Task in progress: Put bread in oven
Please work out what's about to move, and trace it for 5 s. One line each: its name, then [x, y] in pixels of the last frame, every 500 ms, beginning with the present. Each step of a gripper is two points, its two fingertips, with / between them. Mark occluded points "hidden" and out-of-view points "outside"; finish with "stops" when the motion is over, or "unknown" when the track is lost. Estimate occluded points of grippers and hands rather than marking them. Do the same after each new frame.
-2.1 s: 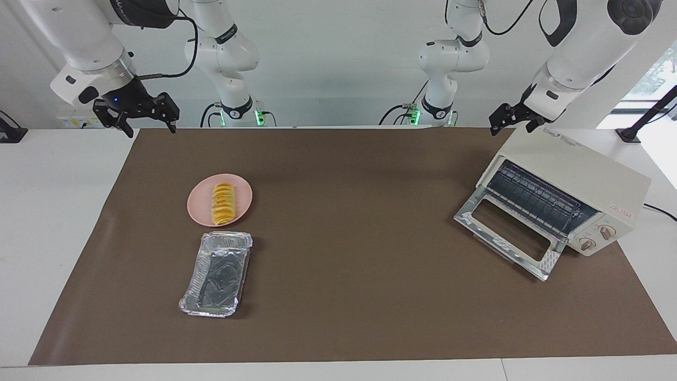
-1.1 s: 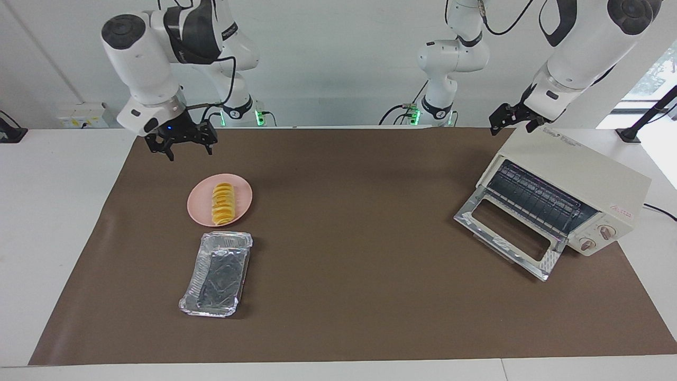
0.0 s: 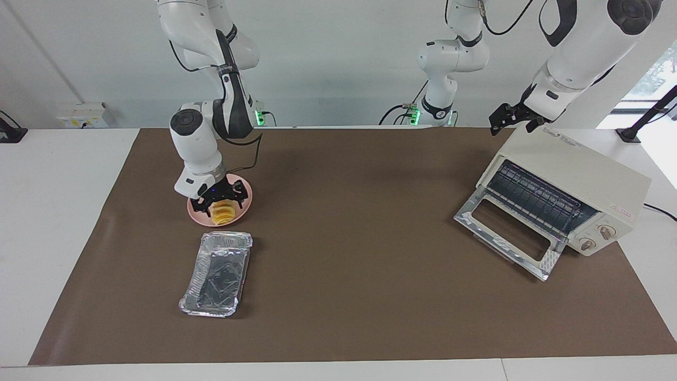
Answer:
yellow ridged bread: [223, 203] [223, 203] [224, 203] [222, 204] [218, 217] [224, 262] [224, 275] stops
robot's left gripper: [495, 132]/[528, 129] [495, 132]/[528, 129] [495, 132]/[528, 129] [495, 132]/[528, 129] [495, 132]/[528, 129] [495, 132]/[528, 129] [495, 132]/[528, 129] [495, 132]/[528, 129] [493, 132]/[526, 129] [473, 136]/[507, 134] [447, 135]/[480, 134]
robot's right gripper: [210, 215]/[239, 208] [213, 219]/[236, 213] [222, 217]/[227, 216] [211, 207]/[214, 206] [215, 229]/[218, 228] [219, 277]/[222, 277] [217, 292]/[221, 292] [214, 293]/[224, 292] [189, 286]/[223, 283] [173, 286]/[207, 280] [190, 286]/[206, 283]

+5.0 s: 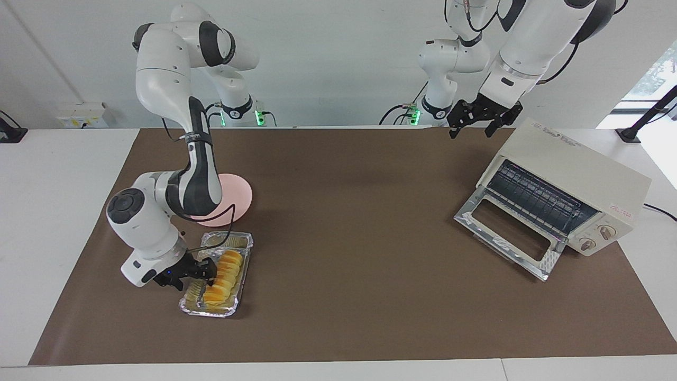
yellow ridged bread: [223, 279] [220, 272] [237, 253] [290, 231] [359, 222] [374, 220] stops
aluminium foil tray: [218, 274] [219, 270] [235, 249] [290, 226] [360, 217] [376, 216] stops
robot's left gripper: [448, 135]/[481, 134] [446, 136]/[479, 134] [416, 151]/[449, 150] [402, 158]/[435, 157] [400, 162]/[432, 159] [406, 167]/[438, 163] [407, 171]/[438, 167] [404, 180]/[435, 176] [376, 197]/[406, 194] [338, 211]/[367, 209] [342, 218]/[361, 216]
robot's right gripper: [190, 286]/[207, 283] [199, 284]/[199, 284] [204, 260]/[204, 259] [295, 226]/[295, 226] [339, 229]/[339, 229] [352, 225]/[353, 225] [353, 222]/[361, 221] [323, 216]/[352, 215] [264, 223]/[296, 221] [179, 213]/[216, 207] [145, 154]/[185, 148]

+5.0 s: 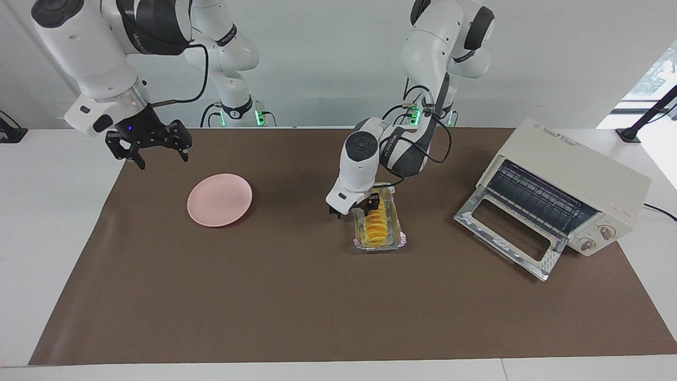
yellow ridged bread: [376, 219] [385, 215] [434, 210] [517, 202] [527, 197] [529, 194] stops
aluminium foil tray: [378, 217] [389, 213] [441, 209] [524, 204] [532, 199] stops
robot's left gripper: [341, 218]/[362, 216] [354, 216]/[355, 216] [422, 208]/[422, 208] [517, 217]/[517, 216] [515, 206]/[516, 205] [518, 200]/[518, 199] [517, 204]/[524, 196] [530, 203]/[553, 182] [531, 139]/[563, 131] [506, 128]/[540, 126] [507, 129]/[542, 129]
robot's right gripper: [145, 156]/[185, 149] [144, 149]/[183, 142] [135, 141]/[176, 136] stops

